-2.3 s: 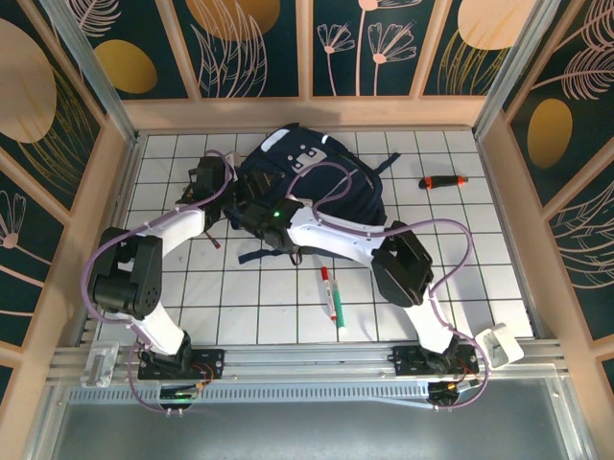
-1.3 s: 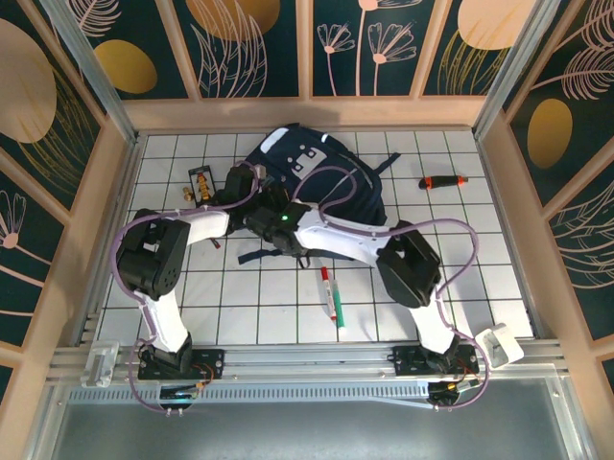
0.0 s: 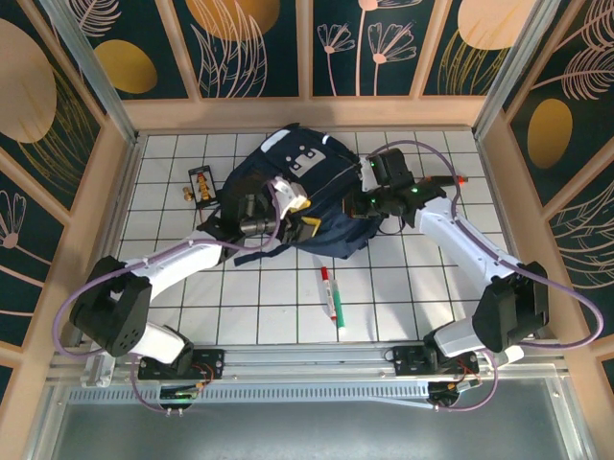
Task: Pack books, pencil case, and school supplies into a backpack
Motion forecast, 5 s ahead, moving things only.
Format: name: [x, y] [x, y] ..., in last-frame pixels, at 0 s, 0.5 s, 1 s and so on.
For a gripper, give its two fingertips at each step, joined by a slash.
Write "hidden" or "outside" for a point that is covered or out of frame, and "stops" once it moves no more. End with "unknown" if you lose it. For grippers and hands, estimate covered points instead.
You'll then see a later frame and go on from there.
navy blue backpack: [299, 193] [298, 194] [296, 195] [291, 195] [287, 190] [291, 189] [293, 186] [294, 185] [294, 185] [296, 180] [304, 175]
left gripper: [308, 202]/[318, 224] [308, 209]/[314, 226] [309, 216]/[311, 227] [301, 226]/[301, 233] [303, 221]/[306, 237] [331, 207]/[336, 224] [323, 199]/[326, 210] [306, 200]/[308, 210] [284, 204]/[287, 218] [271, 196]/[271, 207] [269, 177]/[267, 187]
right gripper: [345, 199]/[345, 210] [350, 197]/[350, 207] [354, 195]/[355, 203] [352, 194]/[353, 201] [353, 179]/[354, 186] [359, 172]/[360, 178] [383, 164]/[383, 175] [372, 154]/[373, 165] [348, 148]/[350, 159] [350, 162]/[352, 170] [351, 169]/[352, 176]

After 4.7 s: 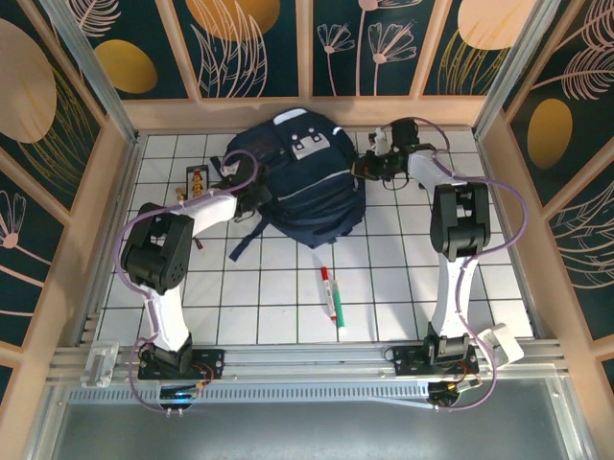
left gripper: [267, 190]/[266, 199] [271, 169]/[268, 178] [295, 182]/[294, 192] [319, 196]/[320, 206] [326, 200]/[327, 208] [322, 197]/[322, 203] [317, 193]/[317, 199] [314, 191]/[312, 195] [304, 190]/[302, 196] [310, 194]/[308, 201] [314, 198]/[312, 204]
right gripper: [353, 166]/[354, 172] [350, 171]/[351, 178] [347, 184]/[349, 192] [345, 198]/[346, 206] [342, 200]/[344, 209] [339, 196]/[341, 204] [344, 194]/[346, 208] [322, 190]/[324, 199] [302, 189]/[305, 197] [312, 194]/[315, 202] [326, 196]/[329, 204]

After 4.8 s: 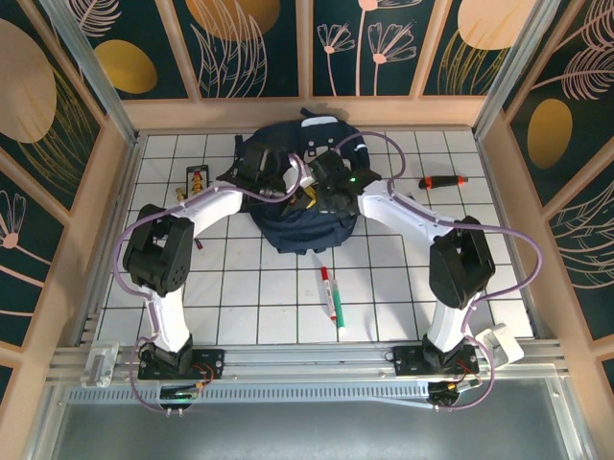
left gripper: [314, 196]/[311, 203] [316, 200]/[314, 205] [304, 203]/[303, 208] [304, 202]/[303, 206] [304, 201]/[303, 206] [306, 202]/[305, 207] [299, 208]/[298, 213] [301, 208]/[299, 214] [306, 207]/[303, 213] stops
right gripper: [318, 197]/[321, 205] [339, 194]/[340, 201] [344, 187]/[345, 196] [322, 200]/[323, 208] [317, 204]/[318, 213] [325, 205]/[326, 214] [357, 194]/[358, 202] [340, 200]/[342, 212] [321, 209]/[325, 222] [320, 212]/[328, 227] [327, 208]/[333, 223]

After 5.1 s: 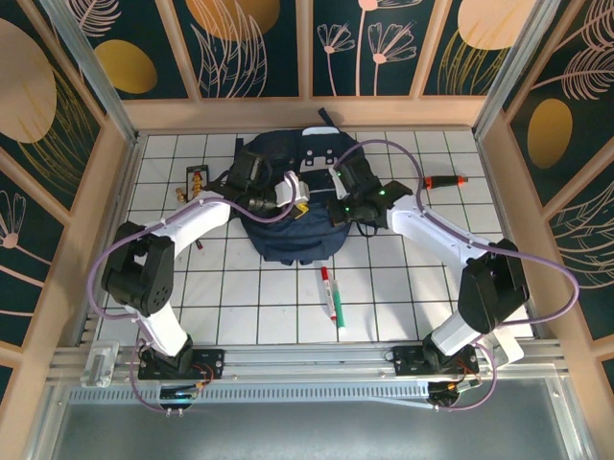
navy blue backpack: [298, 194] [296, 194] [275, 190] stops
left gripper: [306, 206]/[304, 211] [299, 208]/[298, 214] [292, 211]/[292, 217] [290, 211]/[290, 219] [298, 211]/[299, 230] [310, 218]/[311, 241] [309, 220]/[309, 233] stops
right gripper: [329, 207]/[334, 221] [337, 200]/[340, 210] [329, 194]/[332, 201] [353, 188]/[355, 199] [357, 187]/[359, 201] [339, 191]/[342, 208] [328, 200]/[331, 213] [330, 206]/[332, 216] [331, 208]/[332, 216] [335, 203]/[335, 212] [342, 192]/[340, 207]

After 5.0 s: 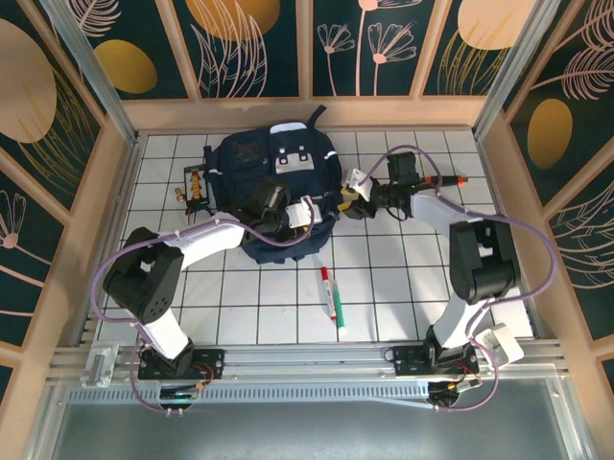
navy blue backpack: [274, 192] [274, 192] [274, 192] [275, 194] [277, 196] [278, 198] [280, 200] [280, 200] [282, 200] [289, 201] [289, 201]
left gripper: [308, 221]/[308, 229] [307, 223]/[307, 230] [306, 224]/[306, 232] [318, 218]/[324, 236] [303, 205]/[314, 235] [293, 206]/[303, 234] [296, 218]/[301, 233] [297, 224]/[298, 232] [300, 213]/[303, 233] [307, 199]/[311, 233] [306, 207]/[303, 225]
right gripper: [342, 192]/[340, 207] [338, 202]/[336, 213] [333, 212]/[332, 219] [331, 205]/[330, 212] [330, 201]/[327, 209] [332, 197]/[330, 205] [336, 191]/[335, 198] [336, 185]/[337, 192] [354, 163]/[356, 175] [374, 150]/[375, 165] [346, 185]/[346, 195]

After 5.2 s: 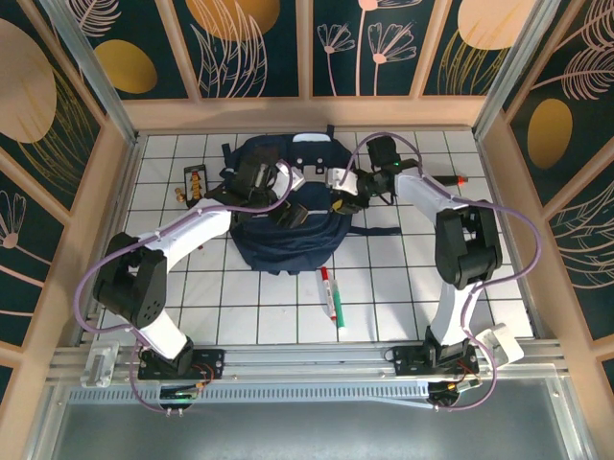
navy blue backpack: [289, 201] [289, 201] [293, 195] [298, 189] stops
left gripper: [306, 210]/[300, 221] [301, 227]/[296, 236] [304, 219]/[299, 227] [307, 210]/[303, 218] [310, 202]/[307, 211] [314, 196]/[312, 207] [318, 189]/[318, 202] [319, 204]/[318, 218] [320, 219]/[318, 233] [320, 225]/[316, 238] [319, 229]/[316, 241]
right gripper: [335, 198]/[335, 207] [337, 217]/[337, 224] [339, 207]/[339, 214] [341, 197]/[341, 204] [344, 189]/[341, 197] [348, 182]/[339, 192] [351, 175]/[336, 188] [348, 183]/[344, 196] [344, 190]/[353, 205] [344, 193]/[354, 209] [343, 195]/[354, 211]

